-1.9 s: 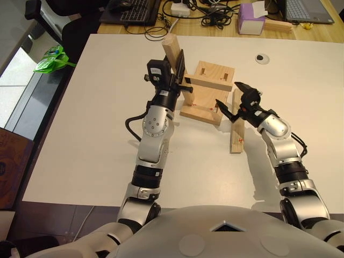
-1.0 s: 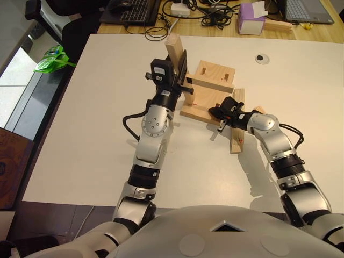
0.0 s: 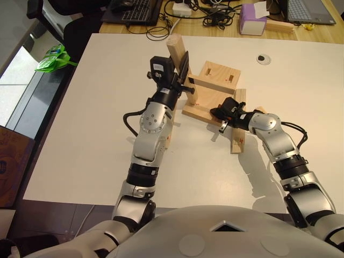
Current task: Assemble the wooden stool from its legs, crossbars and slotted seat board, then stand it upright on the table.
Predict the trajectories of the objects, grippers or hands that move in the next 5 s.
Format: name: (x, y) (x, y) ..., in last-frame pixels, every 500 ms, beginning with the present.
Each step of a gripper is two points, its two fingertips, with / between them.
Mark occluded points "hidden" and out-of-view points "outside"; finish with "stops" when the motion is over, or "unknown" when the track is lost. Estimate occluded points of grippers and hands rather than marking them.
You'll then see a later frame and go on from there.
slotted wooden seat board: (212, 92) (213, 93) (215, 93) (216, 94) (216, 97) stops
wooden stool leg: (183, 69) (185, 70) (186, 68) (186, 69) (189, 78) (191, 83) stops
black-tipped wooden crossbar: (212, 84) (214, 85) (214, 84) (214, 85) (220, 90) (224, 94) stops
left gripper: (173, 52)/(188, 51) (176, 57)/(191, 56) (176, 70)/(193, 71) (152, 59)/(176, 59) (130, 56)/(156, 56) (120, 64)/(145, 69) (106, 71)/(132, 76) (92, 66)/(120, 67) (67, 63)/(94, 59) (70, 64)/(98, 60) (116, 89)/(141, 94)
right gripper: (210, 111)/(212, 109) (210, 112)/(212, 109) (210, 111)/(212, 108) (212, 115)/(215, 111) (232, 132)/(235, 123) (249, 145)/(254, 132) (260, 138)/(266, 125) (263, 132)/(269, 119) (264, 125)/(270, 112) (263, 130)/(268, 117) (270, 134)/(277, 122)

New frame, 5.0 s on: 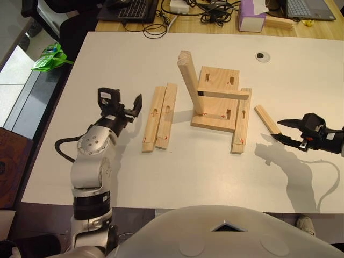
wooden stool leg marked 1: (154, 119) (154, 119) (153, 118) (151, 117) (148, 114) (144, 111) (159, 77) (174, 42) (189, 8) hidden hidden
left gripper: (116, 89)/(141, 94) (130, 111)/(152, 120) (134, 114)/(155, 122) (138, 117)/(158, 123) (136, 118)/(154, 123) (133, 119)/(148, 121) (147, 80)/(166, 87) (161, 40)/(184, 53) (175, 0)/(202, 19) (162, 0)/(196, 12) (148, 0)/(191, 4)
right gripper: (270, 134)/(277, 122) (267, 143)/(279, 123) (264, 144)/(277, 122) (261, 146)/(276, 121) (259, 140)/(275, 114) (258, 132)/(274, 106) outside outside outside outside outside

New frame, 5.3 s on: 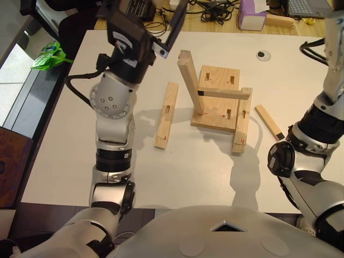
wooden stool leg: (191, 83) (191, 83) (191, 83) (192, 82) (195, 82) (206, 86) (203, 87) (201, 88) (206, 88) (210, 88) (207, 89)
black-tipped wooden crossbar: (224, 94) (224, 94) (224, 93) (224, 92) (226, 92) (238, 90) (234, 91) (232, 91) (236, 90) (240, 88) (237, 87)
wooden stool leg marked 1: hidden hidden (304, 58) (288, 74) (278, 88) (282, 78) (278, 78) (274, 78) (275, 76) (275, 75) (269, 73)
wooden stool leg marked 4: (242, 120) (242, 120) (242, 120) (242, 120) (244, 121) (253, 122) (253, 122) (253, 122) (255, 121) stops
left gripper: (140, 0)/(188, 0) (139, 50)/(181, 58) (184, 118)/(197, 135) (191, 123)/(205, 138) (189, 124)/(202, 139) (188, 123)/(203, 137) (188, 120)/(203, 134) (195, 119)/(210, 134) (200, 118)/(215, 133) (202, 116)/(218, 132) (201, 116)/(217, 130)
right gripper: outside outside outside (322, 45)/(332, 49) (307, 63)/(316, 68) (307, 51)/(321, 59) (300, 51)/(315, 58) (296, 49)/(311, 56) (294, 49)/(311, 55) (292, 49)/(309, 54) (284, 45)/(301, 50)

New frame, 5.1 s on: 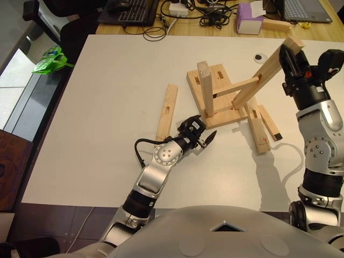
wooden stool leg: (206, 89) (205, 89) (206, 88) (215, 89) (220, 89) stops
black-tipped wooden crossbar: (236, 87) (234, 87) (235, 87) (241, 85) (245, 84) stops
left gripper: (201, 116)/(217, 130) (199, 116)/(215, 130) (200, 111)/(216, 126) (200, 113)/(215, 128) (200, 115)/(215, 130) (200, 118)/(215, 133) stops
right gripper: (282, 45)/(299, 49) (275, 47)/(292, 51) (276, 48)/(294, 52) (274, 56)/(293, 56) (271, 57)/(288, 55) (266, 46)/(279, 46) (261, 36)/(269, 36) (259, 31)/(264, 32) (260, 34)/(265, 35) (261, 37)/(267, 39) (277, 22)/(282, 23)

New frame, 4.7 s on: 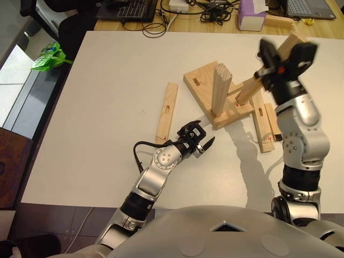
slotted wooden seat board: (218, 95) (218, 95) (216, 95) (214, 95) (214, 94) (215, 93) (220, 85) (222, 83) (230, 85) (273, 99) (274, 99)
wooden stool leg: (220, 89) (220, 89) (210, 90) (204, 89) (204, 88) (212, 88) (250, 76) (263, 71) (282, 69) (327, 71) (328, 71)
black-tipped wooden crossbar: (245, 85) (245, 85) (237, 88) (232, 90) (233, 89) (237, 86) (258, 60) (264, 54) (270, 56) (313, 52) (314, 52)
wooden stool leg marked 1: (272, 68) (272, 68) (268, 74) (265, 77) (265, 76) (267, 72) (268, 45) (269, 37) (274, 33) (295, 32) (296, 32)
wooden stool leg marked 4: (262, 119) (262, 119) (262, 119) (262, 119) (262, 119) (262, 119) (263, 118) (265, 118) (269, 118) (281, 123) (282, 123)
black-tipped wooden crossbar: (274, 123) (274, 123) (274, 123) (274, 123) (274, 123) (274, 123) (274, 122) (275, 122) (278, 123) (288, 131) (289, 132)
left gripper: (201, 121)/(215, 137) (201, 119)/(215, 135) (200, 118)/(215, 134) (200, 119)/(214, 134) (200, 119)/(214, 135) (205, 116)/(219, 132) (235, 106)/(246, 123) (198, 103)/(213, 120) (190, 99)/(206, 115) (189, 97)/(206, 113) (195, 97)/(211, 114)
right gripper: (262, 39)/(267, 40) (287, 11)/(292, 12) outside outside outside (253, 135)/(254, 133) (250, 154)/(252, 152) (225, 109)/(228, 107) (241, 83)/(244, 81) (309, 86)/(312, 84) (261, 85)/(263, 83)

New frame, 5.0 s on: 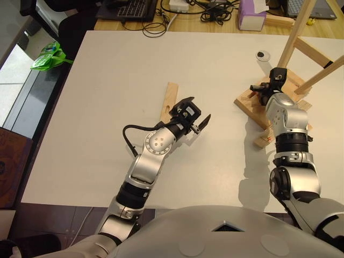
slotted wooden seat board: (274, 99) (260, 102) (261, 101) (256, 104) (235, 118) (232, 117) stops
wooden stool leg: (328, 71) (315, 59) (314, 56) (309, 57) (286, 63) (281, 64) stops
black-tipped wooden crossbar: (314, 52) (292, 51) (290, 51) (284, 53) (256, 67) (251, 65) stops
wooden stool leg marked 1: (296, 32) (270, 35) (266, 38) (260, 40) (231, 53) (225, 52) stops
wooden stool leg marked 4: (282, 123) (284, 125) (288, 129) (288, 129) (287, 129) (287, 129) (287, 129) (284, 127) (278, 123) (267, 117) (260, 113)
black-tipped wooden crossbar: (289, 132) (296, 137) (296, 138) (296, 138) (296, 138) (296, 138) (296, 138) (292, 135) (286, 130) (276, 122) (269, 117)
left gripper: (195, 97)/(211, 114) (192, 94)/(209, 111) (191, 93)/(208, 110) (191, 94)/(208, 110) (191, 94)/(208, 110) (132, 44)/(163, 58) (153, 95)/(175, 109) (156, 94)/(178, 108) (159, 94)/(181, 108) (162, 95)/(183, 108) (163, 95)/(185, 108)
right gripper: (261, 85)/(263, 83) (226, 101)/(228, 97) (241, 112)/(240, 105) (253, 103)/(256, 99) (231, 117)/(232, 114) (270, 112)/(272, 110) (304, 143)/(310, 135) (297, 139)/(307, 130) (288, 139)/(301, 131) (276, 144)/(289, 138) (269, 148)/(282, 143)

